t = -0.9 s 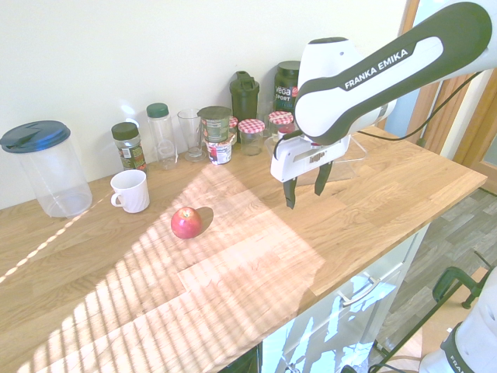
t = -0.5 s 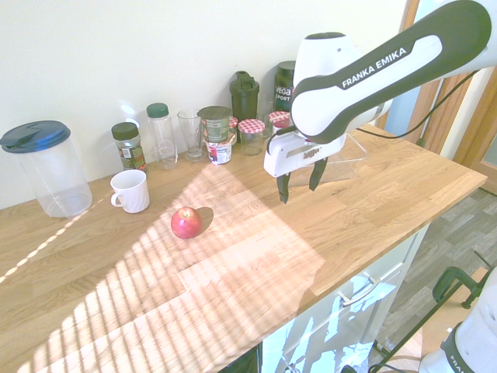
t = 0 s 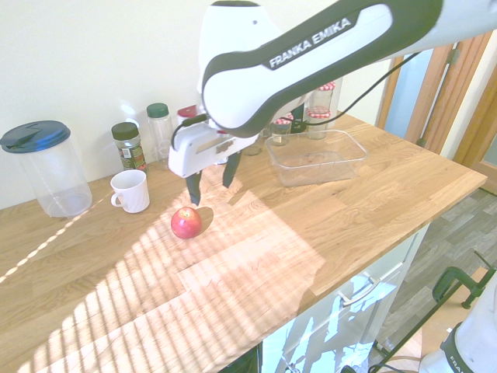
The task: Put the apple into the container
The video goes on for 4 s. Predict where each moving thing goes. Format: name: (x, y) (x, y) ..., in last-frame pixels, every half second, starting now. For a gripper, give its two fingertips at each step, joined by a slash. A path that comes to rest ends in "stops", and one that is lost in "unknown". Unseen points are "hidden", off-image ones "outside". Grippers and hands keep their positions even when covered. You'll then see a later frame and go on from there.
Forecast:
red apple: (186, 223) (186, 223) (184, 221) (181, 219) (226, 152) (295, 132) (319, 141) (319, 150) (320, 159)
robot gripper: (196, 204)/(226, 186) (170, 232)/(197, 208) (170, 234)/(195, 212) (172, 235)/(196, 214) (215, 167)/(242, 151) (285, 144)/(309, 134) (308, 150)/(332, 143) (308, 156)/(332, 149) (308, 162)/(332, 155)

